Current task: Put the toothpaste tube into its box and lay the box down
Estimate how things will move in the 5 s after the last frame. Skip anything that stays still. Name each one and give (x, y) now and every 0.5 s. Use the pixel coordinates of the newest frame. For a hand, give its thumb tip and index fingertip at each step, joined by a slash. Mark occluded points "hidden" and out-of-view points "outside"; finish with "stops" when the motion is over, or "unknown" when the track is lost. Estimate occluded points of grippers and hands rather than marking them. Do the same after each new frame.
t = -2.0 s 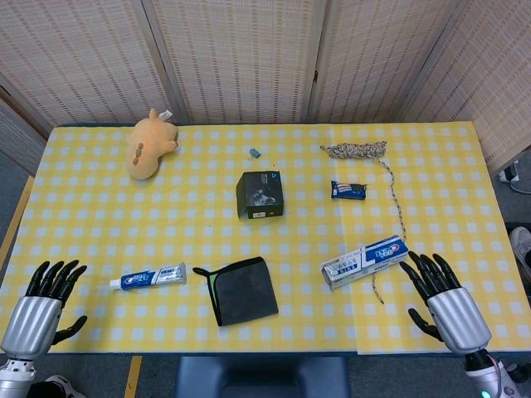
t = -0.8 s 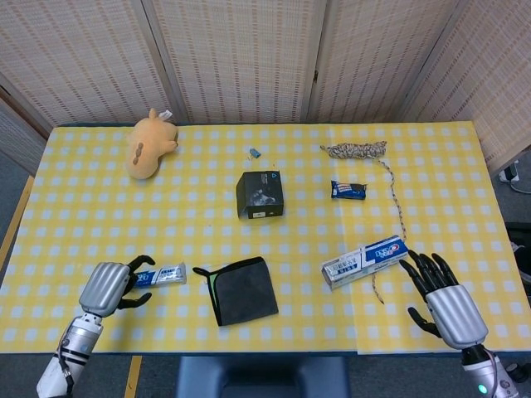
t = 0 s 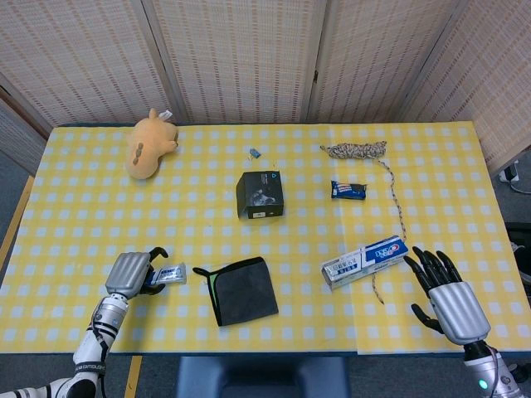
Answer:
blue and white toothpaste tube: (149, 278) (149, 278) (149, 278) (151, 280) (158, 281) (167, 277) (167, 273) stops
left robot hand: (164, 285)/(167, 256) (165, 286)/(168, 258) (168, 288)/(171, 260) (168, 287)/(169, 267) (173, 288)/(173, 270) (176, 282)/(173, 264) (170, 281)/(168, 261) (169, 282)/(166, 260) stops
right robot hand: (412, 305)/(405, 257) (414, 305)/(406, 256) (412, 305)/(404, 257) (412, 305)/(403, 257) (412, 306)/(402, 258) (404, 299)/(393, 252) (394, 284)/(376, 241) (382, 280)/(363, 240) (375, 279)/(355, 242) (373, 281)/(358, 252) (372, 282)/(359, 258)

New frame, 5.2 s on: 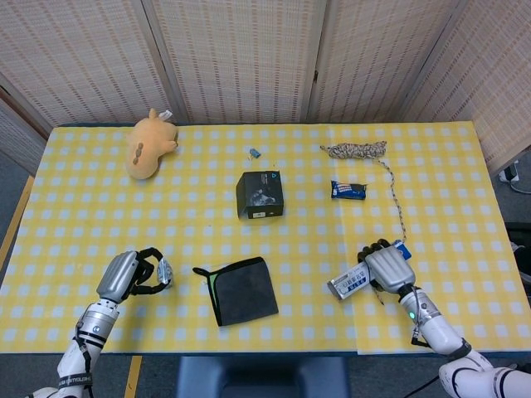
blue and white toothpaste tube: (164, 273) (167, 269) (171, 262) (177, 251) (187, 242) (198, 235) (215, 230) (232, 228) (248, 228) (258, 227) (256, 222)
blue and white toothpaste box: (369, 270) (364, 269) (351, 267) (328, 263) (305, 256) (294, 248) (274, 247) (266, 246) stops
coiled speckled rope: (367, 167) (367, 167) (366, 167) (362, 168) (357, 168) stops
left robot hand: (165, 284)/(161, 260) (165, 280)/(163, 257) (167, 272)/(166, 250) (174, 263)/(173, 239) (184, 255)/(182, 227) (195, 249)/(193, 218) (211, 247)/(209, 212) (229, 245)/(227, 208) (250, 245)/(243, 209) (261, 246)/(252, 206) (263, 241)/(251, 202)
right robot hand: (372, 282)/(359, 259) (368, 279)/(358, 256) (355, 277)/(348, 252) (329, 274)/(325, 249) (308, 266)/(305, 240) (298, 259)/(296, 231) (277, 258)/(276, 231) (269, 256)/(271, 229) (264, 256)/(268, 229) (261, 256)/(268, 230) (266, 257)/(269, 230)

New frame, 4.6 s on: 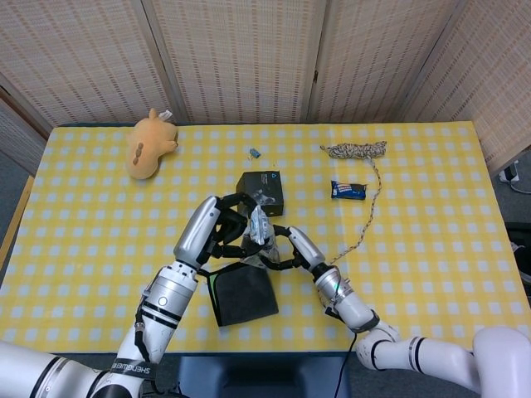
blue and white toothpaste tube: (260, 227) (256, 221) (257, 222) (257, 222) (254, 218) (256, 219) (263, 231) (271, 238) (293, 242) (335, 243) hidden
blue and white toothpaste box: (261, 248) (265, 247) (267, 246) (268, 245) (266, 244) (266, 244) (268, 244) (275, 243) (298, 244) (335, 244) (334, 245)
left robot hand: (262, 246)/(254, 206) (263, 240)/(251, 201) (261, 241)/(251, 202) (259, 240)/(251, 202) (258, 235)/(248, 198) (260, 233)/(251, 198) (261, 237)/(247, 176) (241, 233)/(228, 161) (187, 225)/(184, 165) (154, 227)/(154, 169) (148, 229)/(146, 169)
right robot hand: (261, 256)/(269, 230) (268, 257)/(270, 230) (269, 255)/(271, 228) (269, 254)/(272, 227) (269, 254)/(273, 226) (269, 253)/(274, 226) (271, 254)/(277, 226) (279, 253)/(283, 224) (300, 254)/(303, 225) (336, 255)/(335, 228) (335, 255)/(334, 229)

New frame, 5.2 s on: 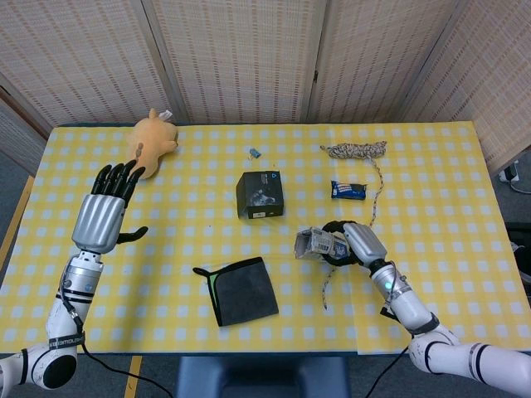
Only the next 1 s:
blue and white toothpaste box: (322, 245) (298, 253) (290, 256)
right robot hand: (324, 255)/(324, 229) (304, 262)/(298, 236) (305, 262)/(296, 223)

